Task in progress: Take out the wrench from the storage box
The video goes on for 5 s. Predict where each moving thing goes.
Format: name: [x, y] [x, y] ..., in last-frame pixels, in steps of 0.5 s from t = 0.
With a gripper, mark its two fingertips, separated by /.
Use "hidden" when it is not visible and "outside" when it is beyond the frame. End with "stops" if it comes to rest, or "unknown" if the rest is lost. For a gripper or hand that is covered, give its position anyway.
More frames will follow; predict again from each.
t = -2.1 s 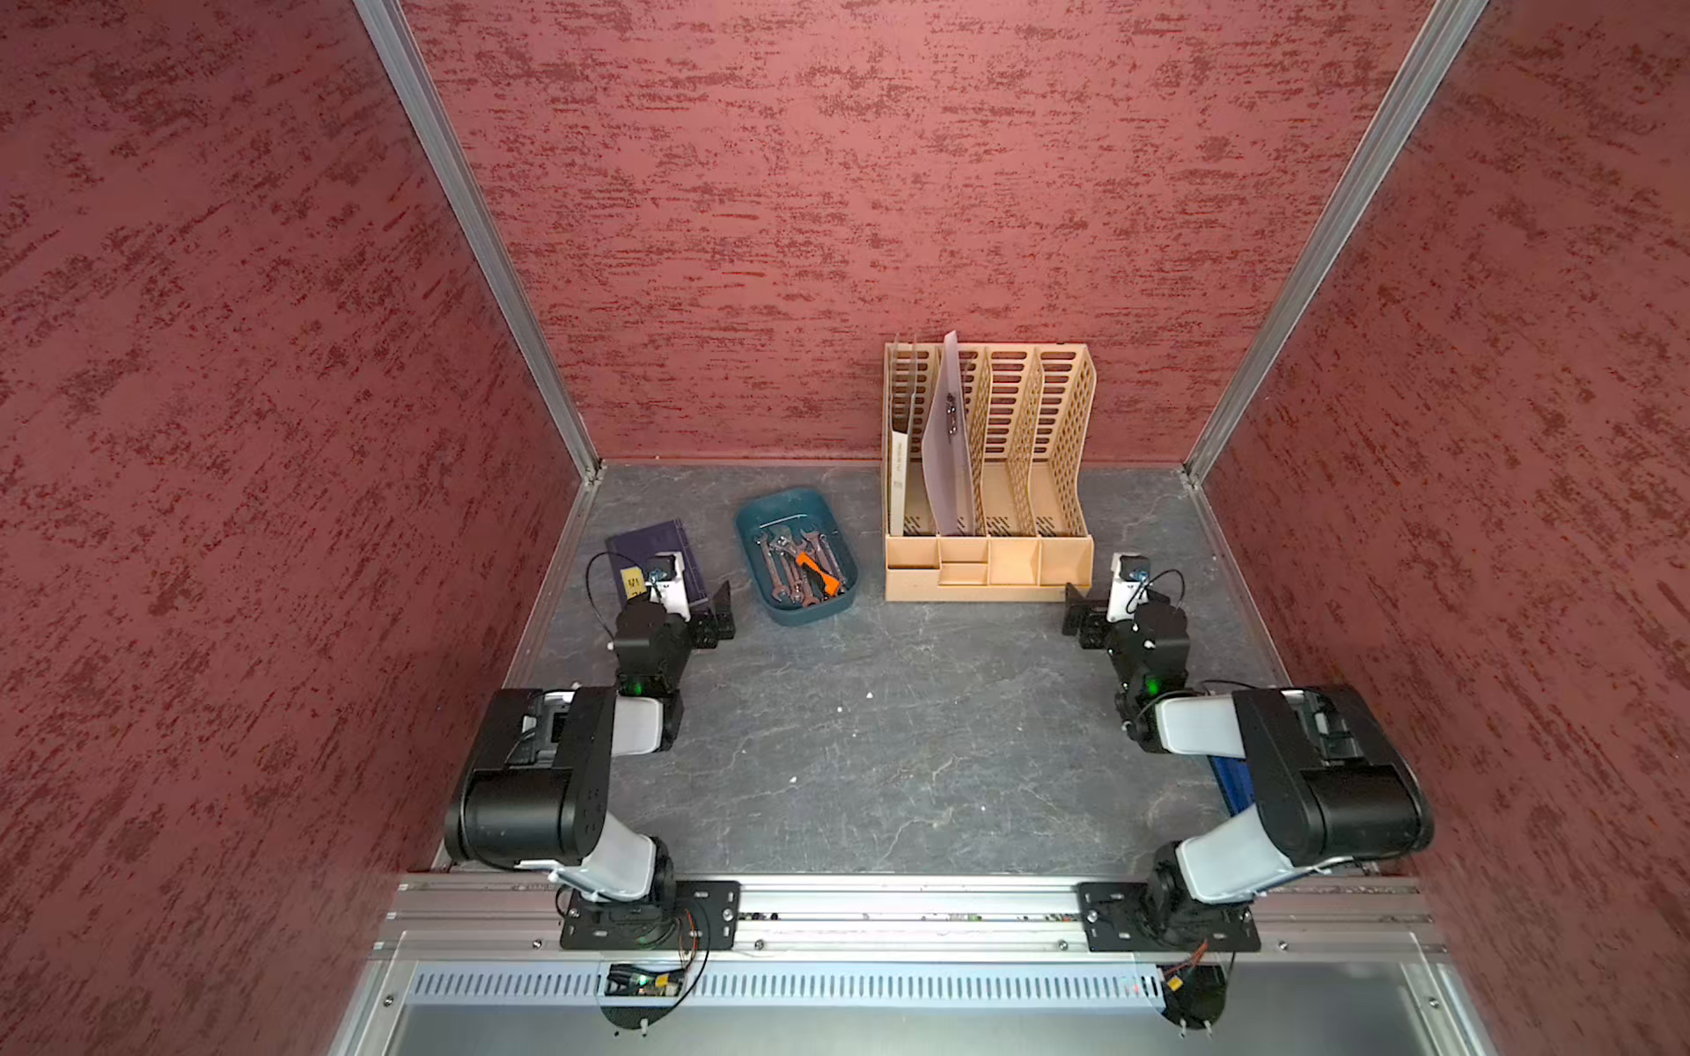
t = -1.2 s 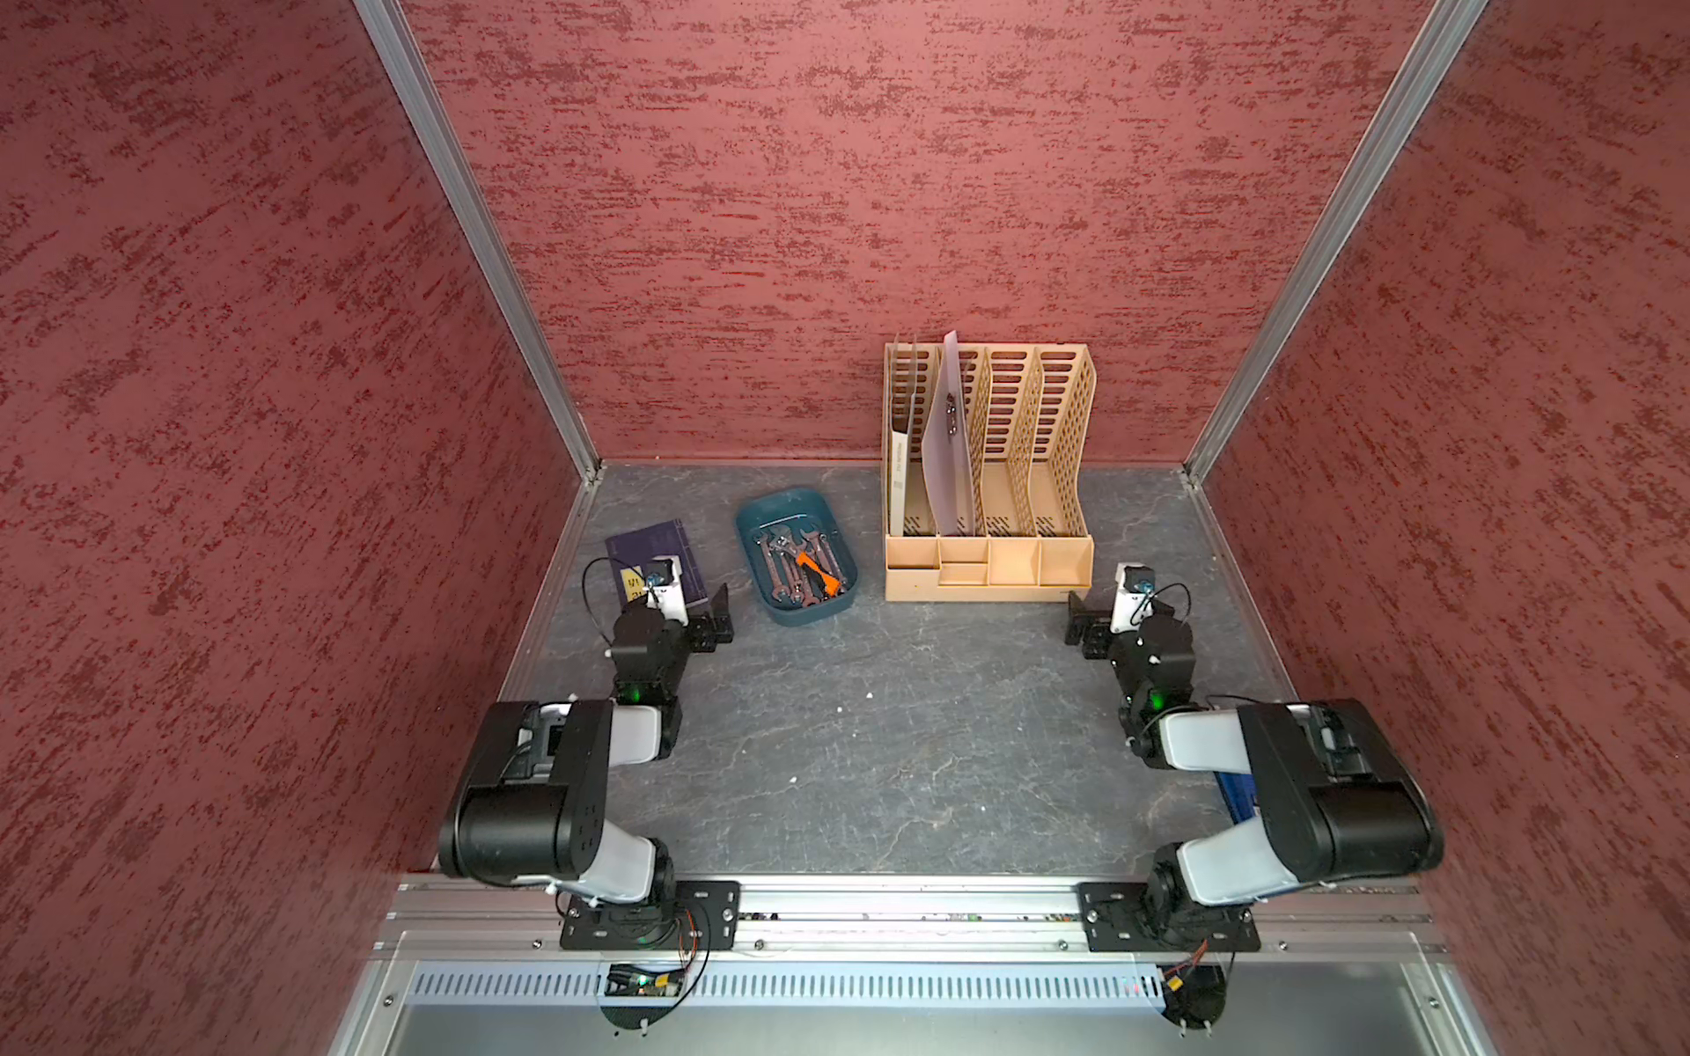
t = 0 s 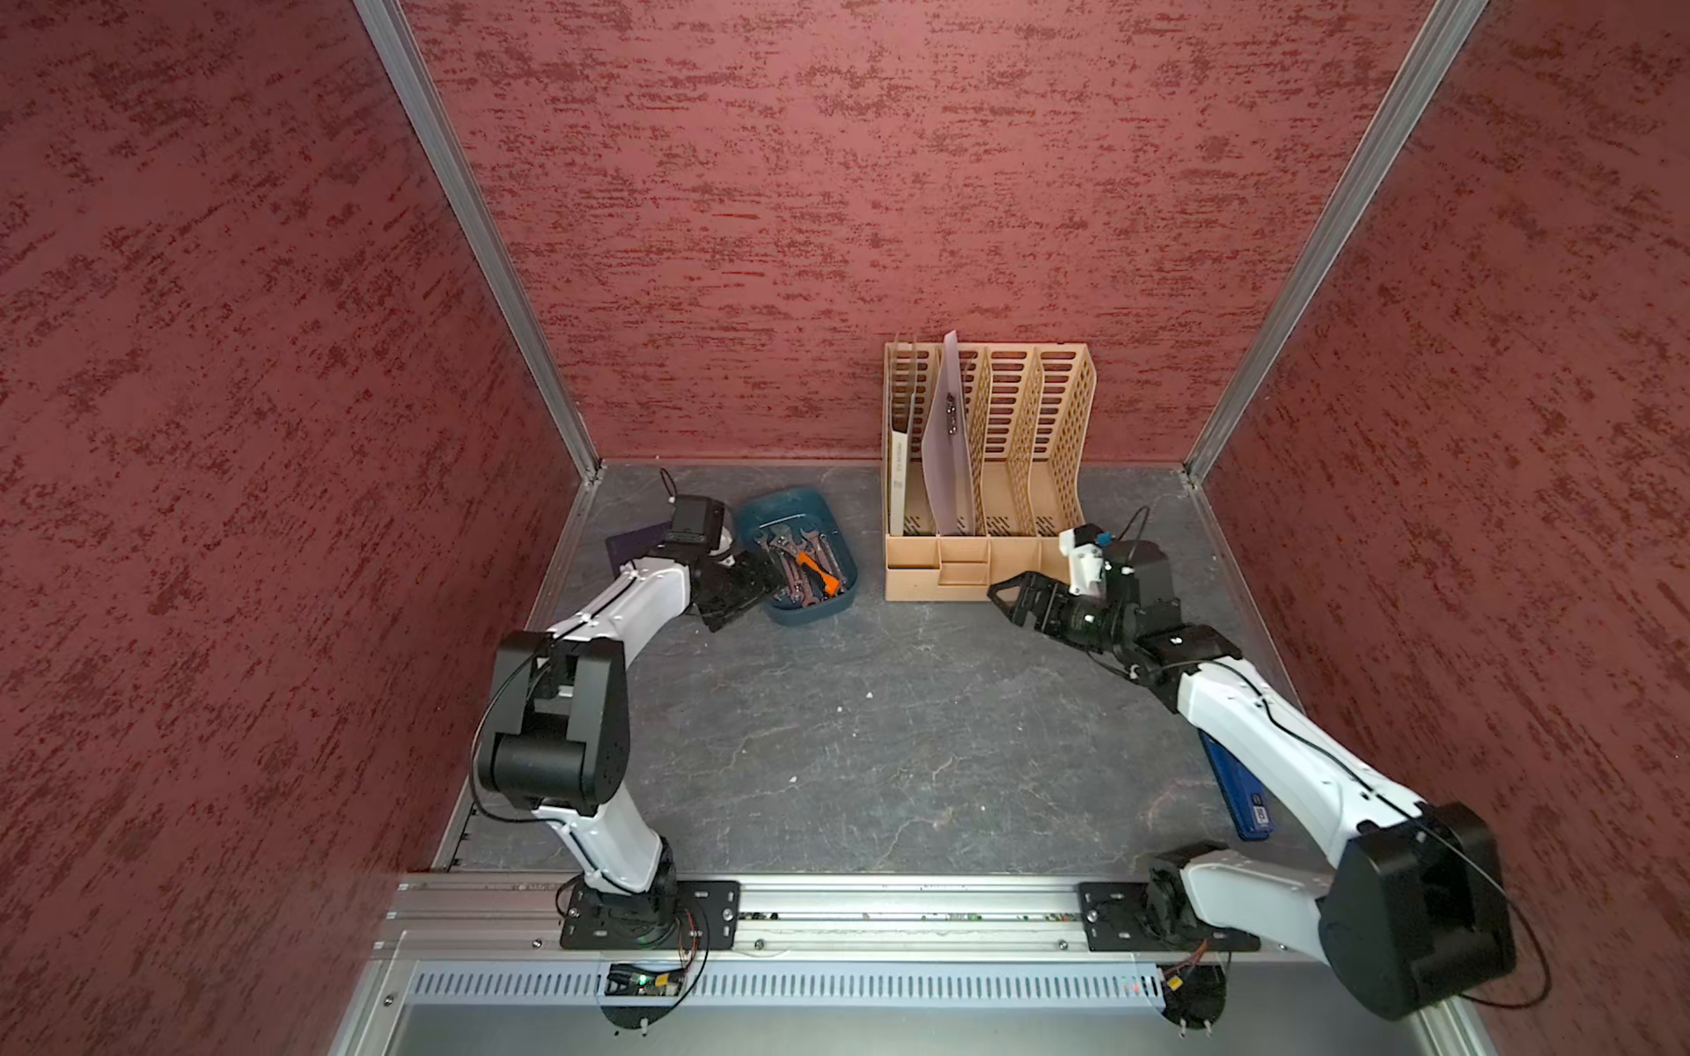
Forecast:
teal storage box: [795, 554] [795, 554] [795, 554] [808, 568] [853, 650] [909, 698] [930, 718] stops
orange-handled adjustable wrench: [813, 565] [813, 565] [813, 565] [819, 576] [869, 668] [920, 716] [943, 734] [943, 737] [943, 737] [955, 714] [1020, 691]
slim silver wrench: [805, 568] [805, 568] [805, 568] [816, 581] [864, 668] [920, 724] [940, 742] stops
large silver wrench: [821, 565] [821, 565] [821, 565] [832, 578] [879, 665] [938, 721] [961, 742] stops
small silver wrench: [795, 568] [795, 568] [795, 568] [806, 581] [848, 665] [900, 715] [916, 729] stops
silver open-end wrench: [792, 576] [792, 576] [792, 576] [803, 589] [848, 676] [903, 729] [922, 747] stops
silver combination wrench: [768, 565] [768, 565] [768, 565] [779, 578] [824, 657] [877, 705] [895, 721] stops
robot's left gripper: [745, 610]/[785, 584] [745, 594]/[777, 577] [747, 573]/[756, 569] [759, 588]/[763, 587] [800, 673]/[804, 671] [856, 717]/[861, 716] [864, 727]/[884, 726] [812, 670]/[850, 664] [788, 676]/[826, 668] stops
robot's right gripper: [988, 592]/[1031, 610] [929, 648]/[978, 655] [916, 655]/[961, 657] [913, 650]/[956, 650] [907, 660]/[950, 659] [901, 681]/[942, 677] [925, 710]/[956, 707] [928, 728]/[957, 724] [926, 724]/[941, 721] [937, 699]/[953, 696] [1008, 657]/[1026, 658]

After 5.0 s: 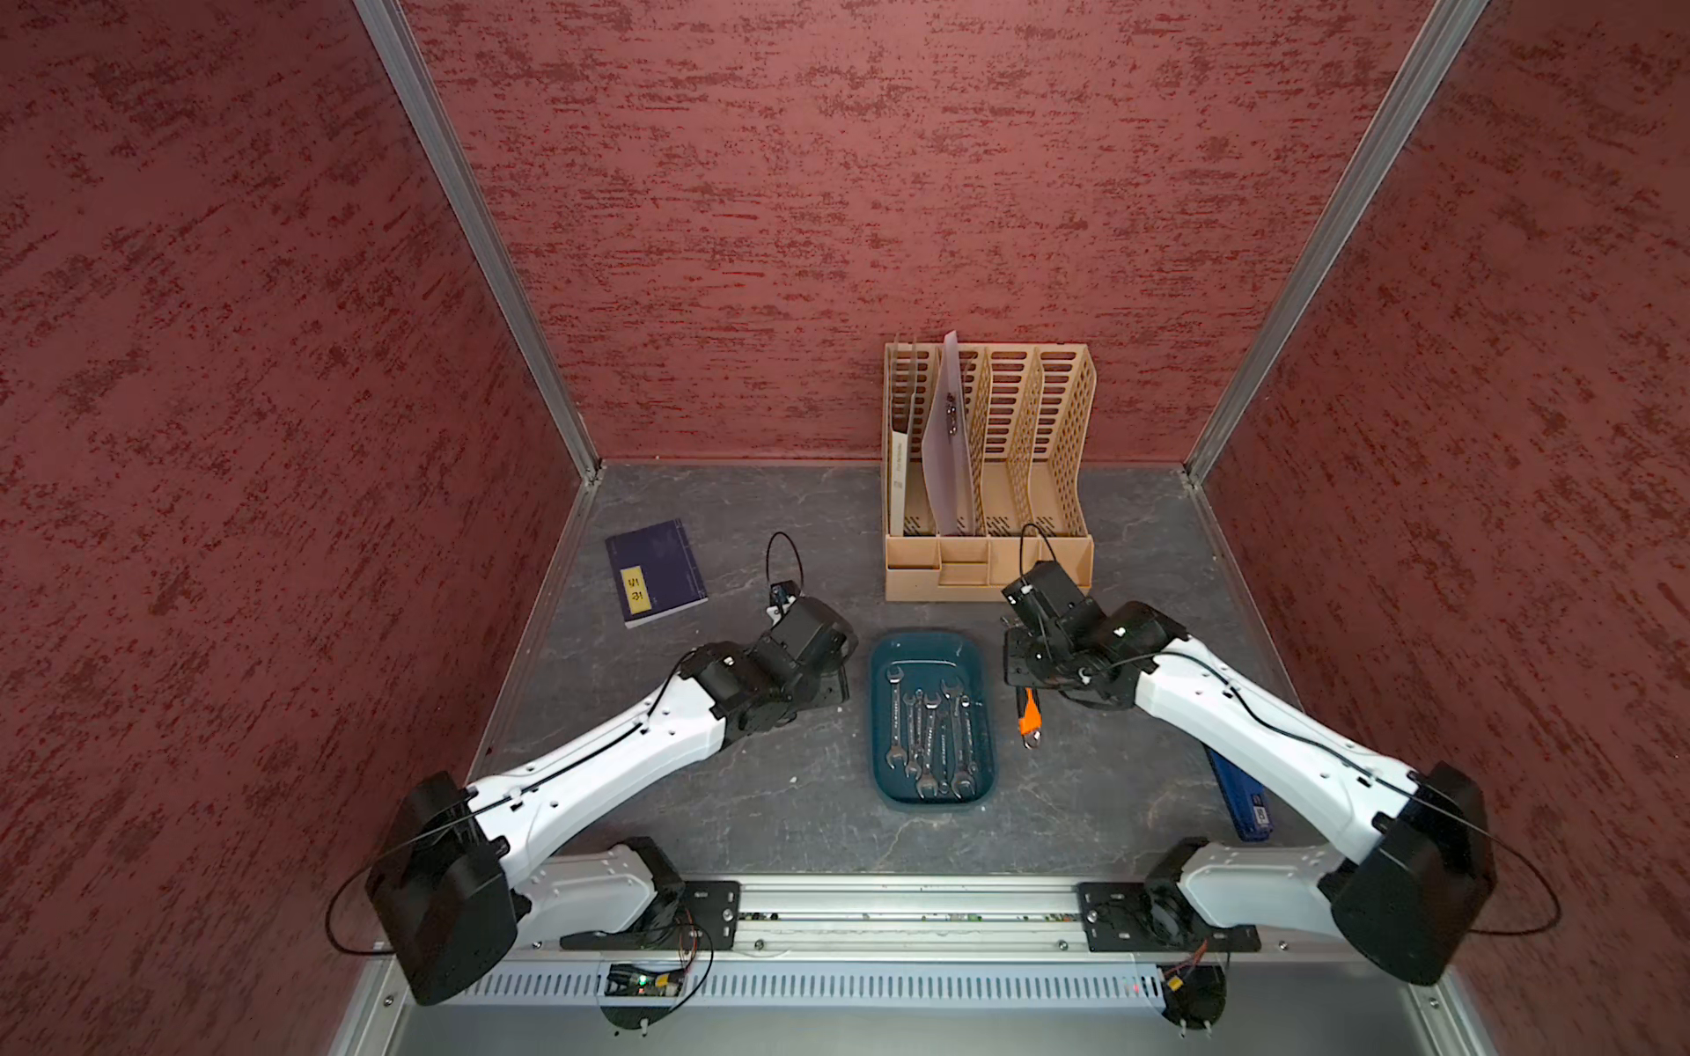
robot's left gripper: [799, 678]/[840, 671] [817, 685]/[858, 679] [838, 681]/[880, 677] [840, 670]/[885, 668] [883, 656]/[930, 659] [922, 699]/[940, 703] [924, 718]/[936, 721] [926, 729]/[937, 731] [942, 731]/[953, 733] stops
robot's right gripper: [1013, 661]/[1030, 662] [1004, 696]/[1020, 698] [998, 699]/[1014, 701] [994, 675]/[1035, 680] [1011, 649]/[1057, 654] [1018, 665]/[1066, 670] [1020, 669]/[1069, 674] [1025, 670]/[1075, 676] stops

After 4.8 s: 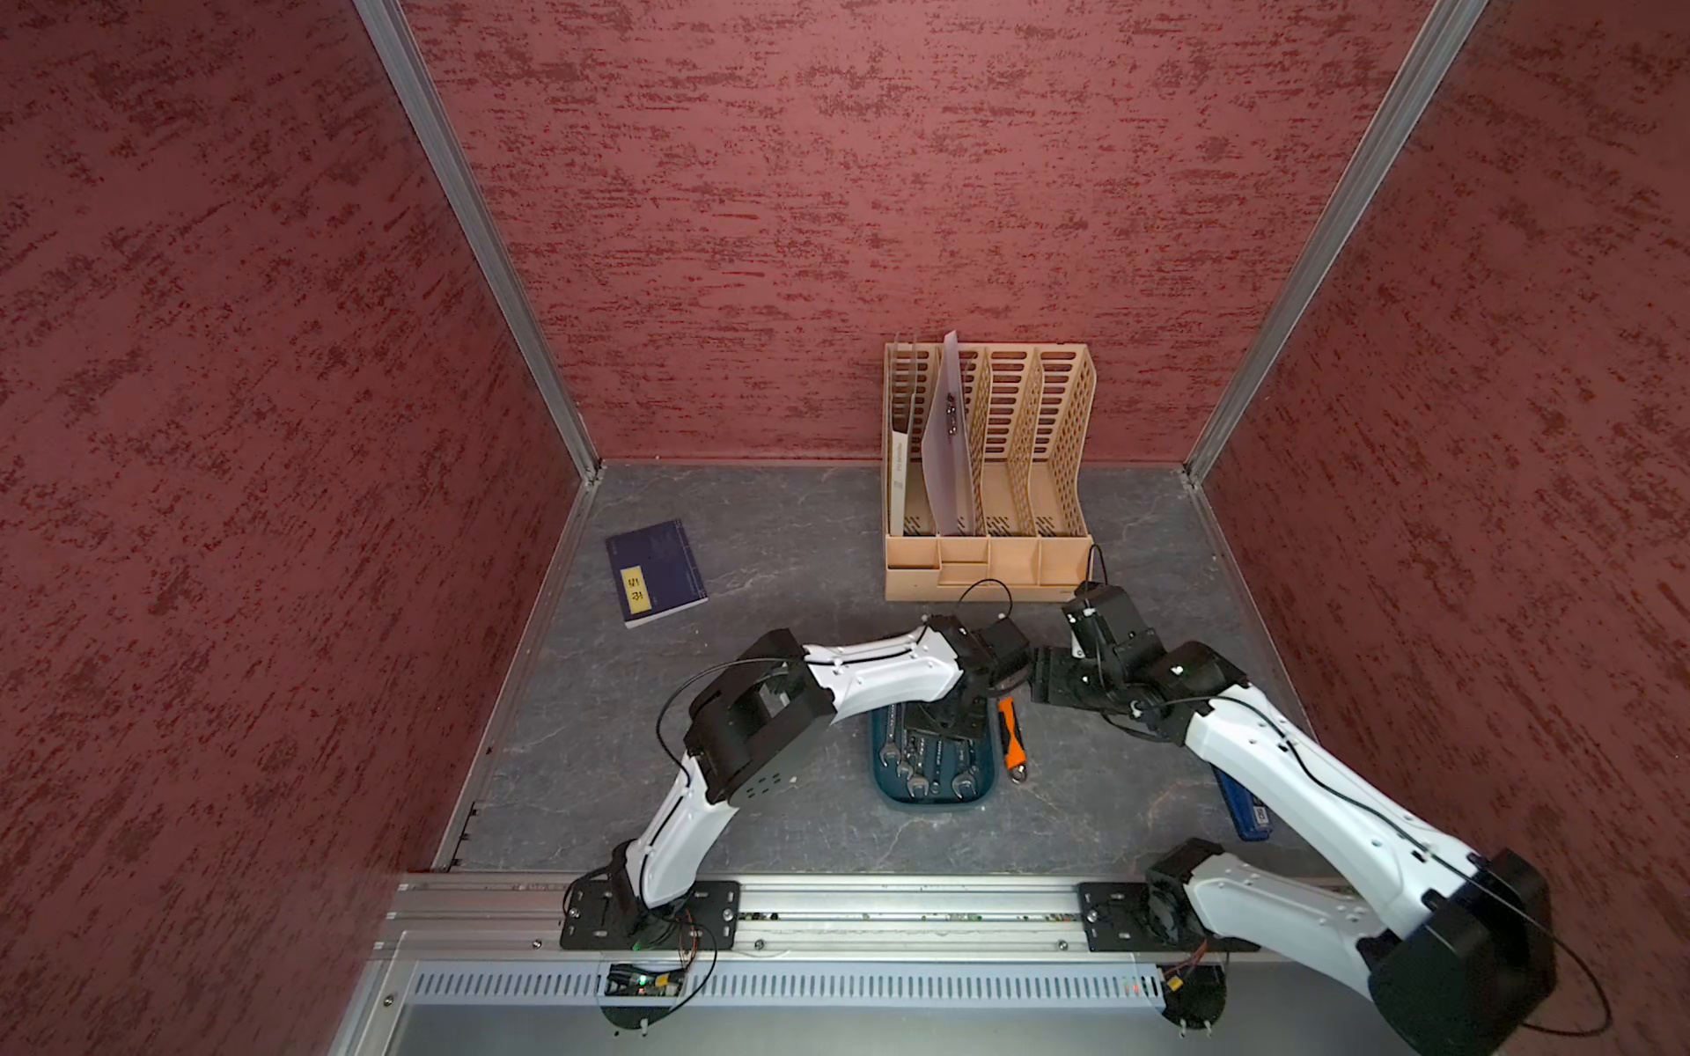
slim silver wrench: [940, 742] [939, 734] [920, 695] [822, 703] [792, 705] [787, 709] [787, 710] [793, 708] [808, 700] stops
robot's left gripper: [938, 735]/[945, 737] [932, 730]/[938, 731] [910, 673]/[916, 674] [817, 674]/[822, 674] [813, 699]/[820, 698] [776, 721]/[800, 714] [778, 722]/[801, 715] [783, 718]/[797, 715] [795, 709]/[818, 704] [799, 711]/[816, 707] [808, 711]/[814, 710]
robot's right gripper: [1030, 674]/[1081, 680] [1032, 673]/[1083, 679] [1032, 673]/[1083, 680] [1031, 674]/[1082, 680] [1028, 676]/[1079, 683] [1021, 680]/[1070, 688] [1015, 682]/[1063, 691] [996, 682]/[1043, 690] [979, 684]/[1025, 690] [978, 684]/[1025, 690] [946, 698]/[990, 701]

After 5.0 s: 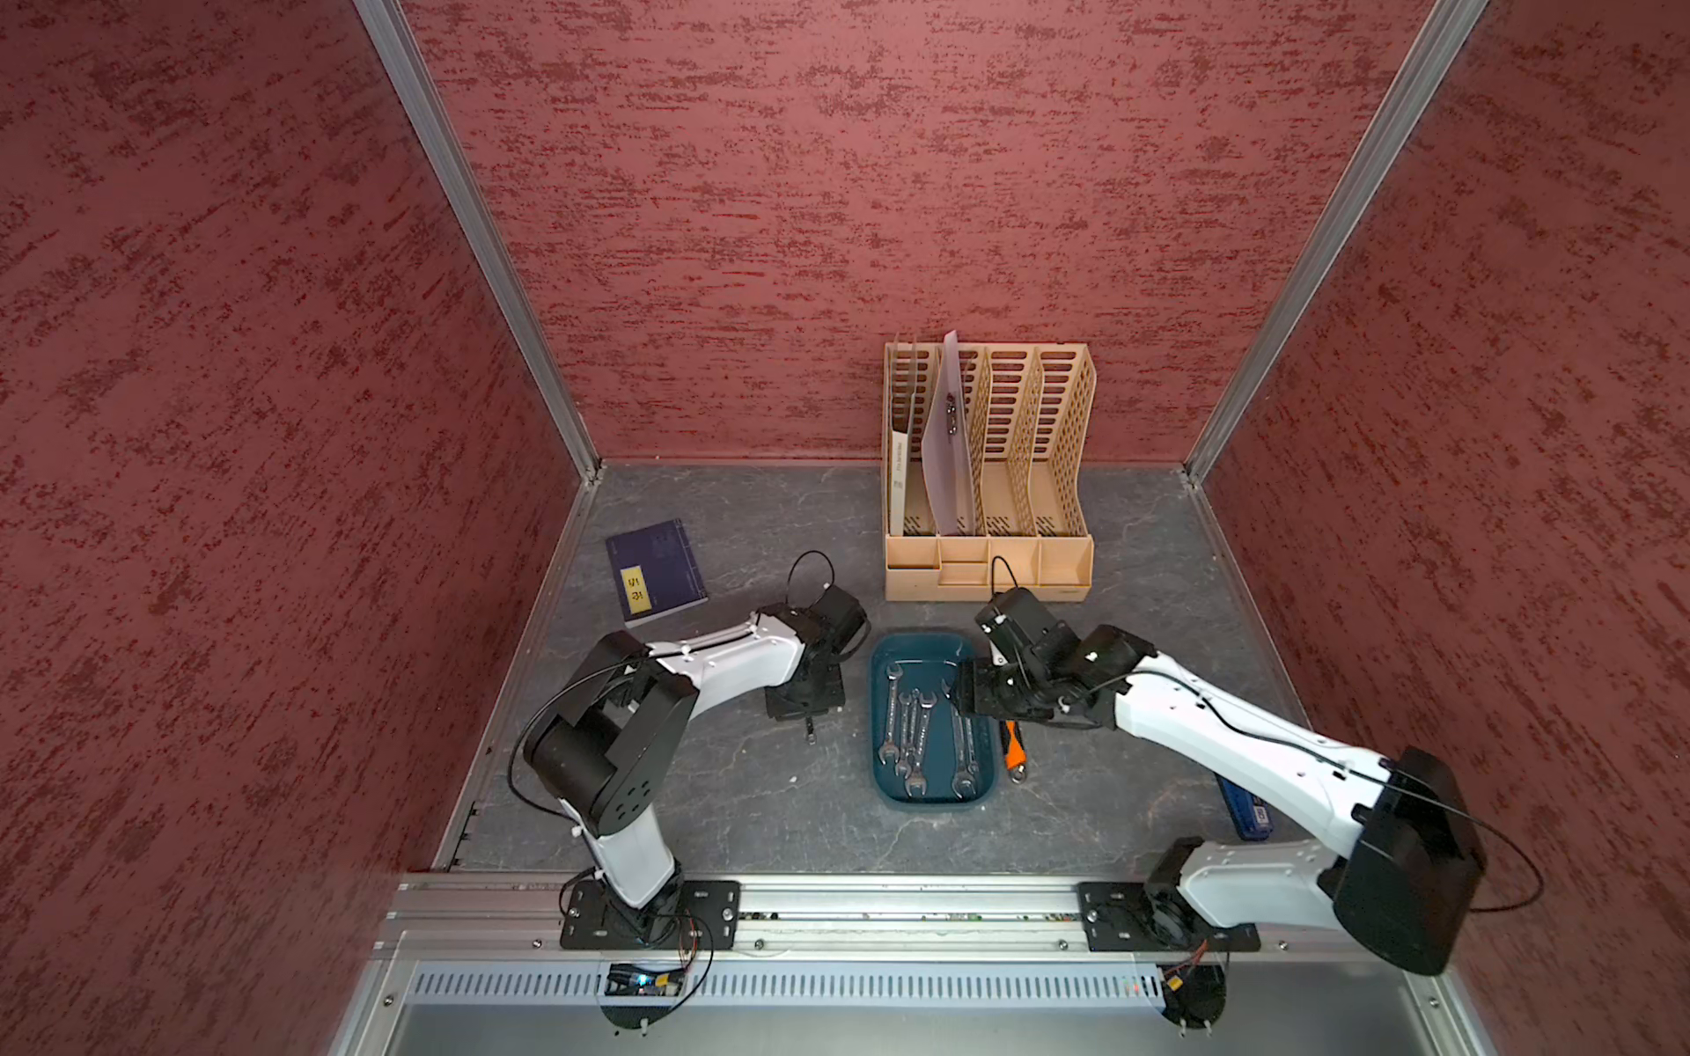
large silver wrench: [961, 742] [961, 742] [961, 742] [956, 742] [953, 742] [952, 742] [946, 742] [950, 742] [965, 707] [1018, 715] [1042, 725]
robot's right gripper: [951, 697]/[994, 700] [923, 715]/[955, 715] [924, 717]/[969, 714] [916, 722]/[955, 720] [922, 715]/[952, 713] [932, 725]/[956, 724] [932, 718]/[944, 717] [937, 718]/[946, 717] [954, 672]/[964, 672] [1022, 670]/[1032, 671] [1036, 707]/[1044, 707]

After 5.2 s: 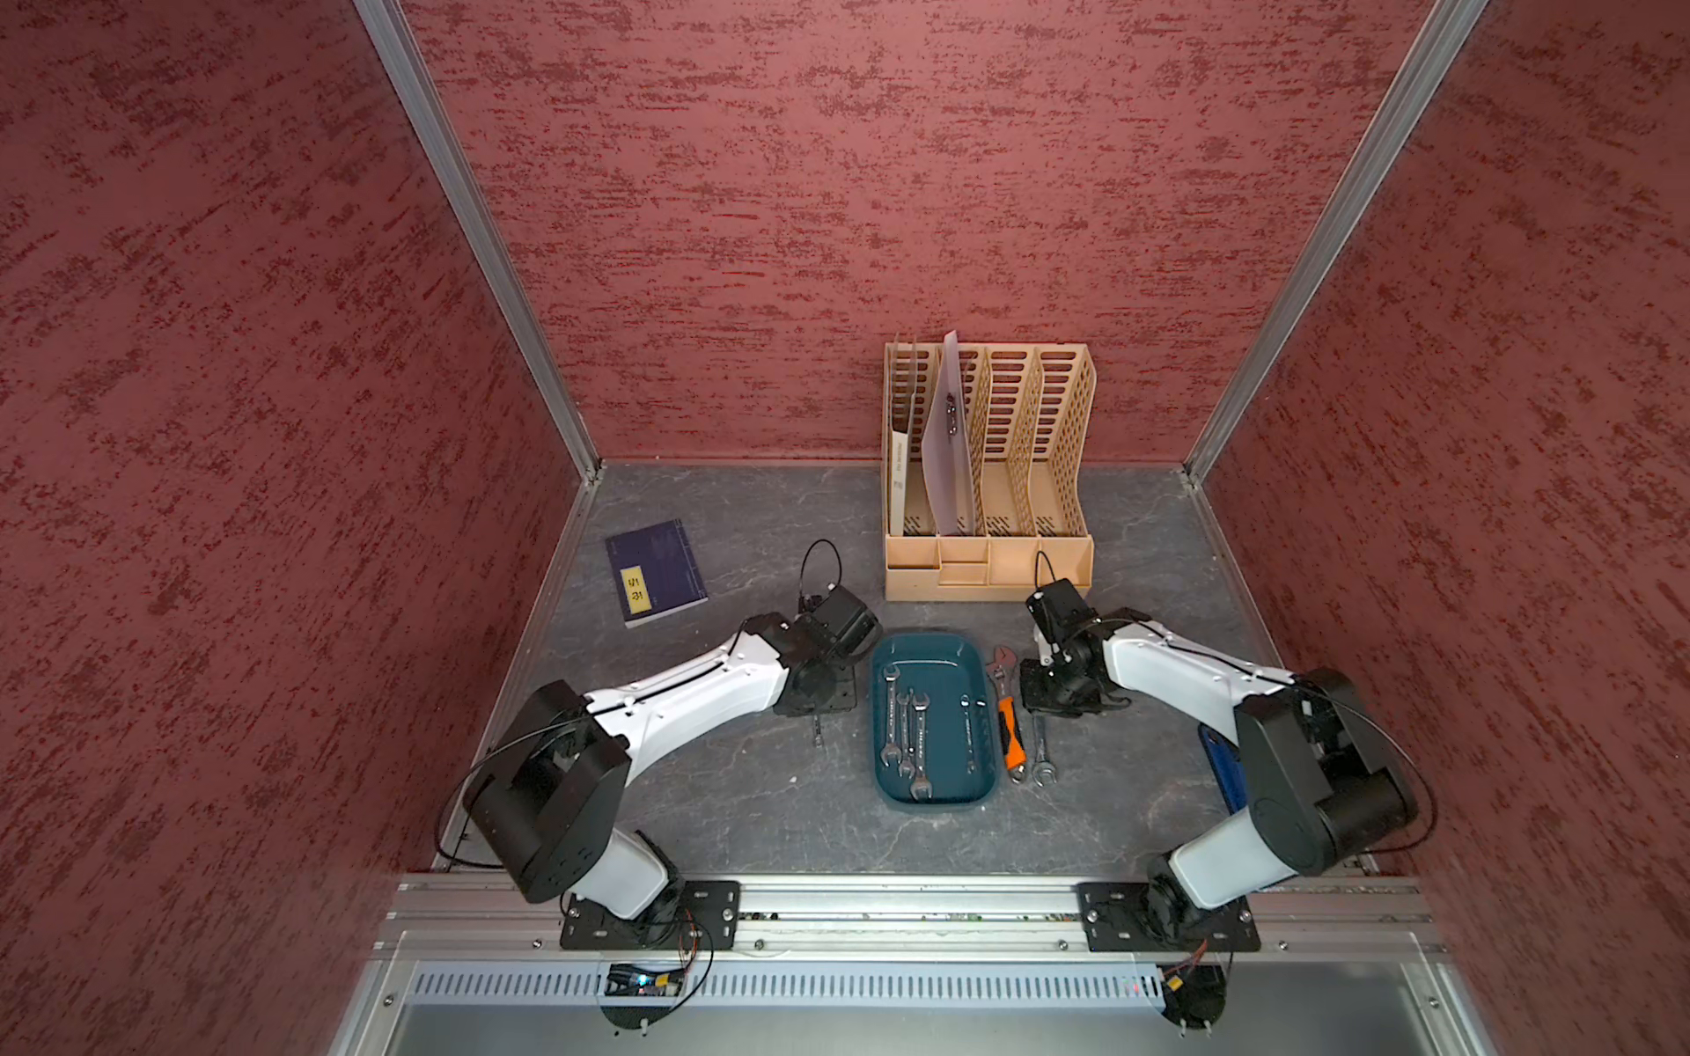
small silver wrench: [911, 726] [911, 726] [911, 726] [911, 726] [911, 726] [911, 726] [911, 726] [879, 703] [826, 683] [787, 704] [782, 708]
robot's left gripper: [813, 698]/[839, 696] [848, 674]/[877, 674] [913, 684]/[941, 688] [915, 710]/[932, 712] [909, 716]/[920, 717] [912, 720]/[916, 720] [912, 721]/[914, 721] [920, 685]/[922, 686] [807, 667]/[809, 667] [788, 702]/[790, 702] [782, 702]/[800, 703]
robot's right gripper: [1031, 706]/[1043, 708] [1030, 688]/[1059, 693] [1037, 674]/[1069, 681] [1036, 681]/[1069, 688] [1036, 688]/[1069, 695] [1036, 689]/[1069, 696] [1036, 691]/[1070, 698] [1037, 691]/[1070, 698] [1031, 687]/[1064, 695] [1020, 683]/[1054, 691] [1001, 684]/[1036, 691]

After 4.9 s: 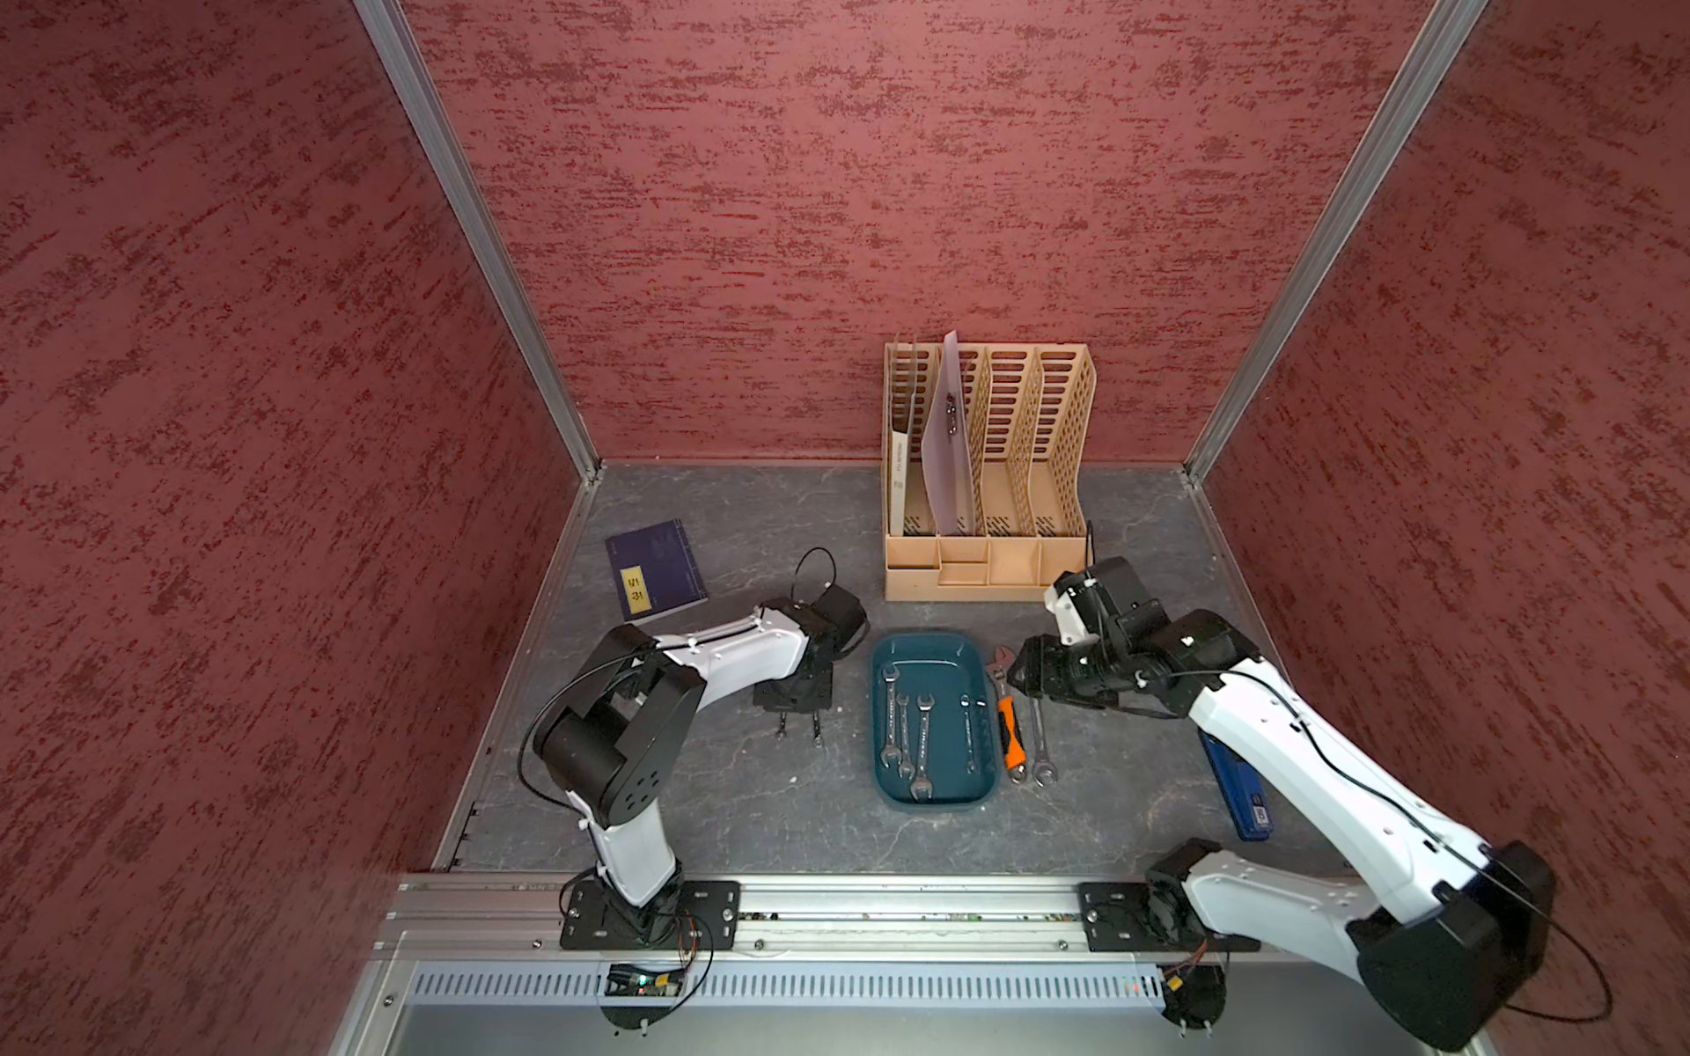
silver open-end wrench: [922, 747] [922, 747] [922, 747] [922, 747] [922, 747] [926, 747] [939, 736] [978, 707] [1039, 699] [1061, 726] [1064, 729]
robot's left gripper: [782, 703]/[797, 704] [780, 674]/[802, 673] [756, 664]/[781, 659] [751, 672]/[777, 666] [749, 676]/[775, 670] [748, 677]/[774, 671] [749, 678]/[775, 672] [750, 679]/[776, 672] [752, 680]/[778, 674] [756, 686]/[783, 680] [775, 685]/[801, 677]
robot's right gripper: [1007, 679]/[1043, 686] [965, 707]/[1001, 710] [915, 726]/[949, 726] [912, 732]/[937, 731] [915, 731]/[931, 729] [920, 730]/[929, 729] [926, 719]/[934, 718] [968, 667]/[976, 667] [1044, 675]/[1053, 675] [1058, 710]/[1067, 710] [1055, 707]/[1070, 708]

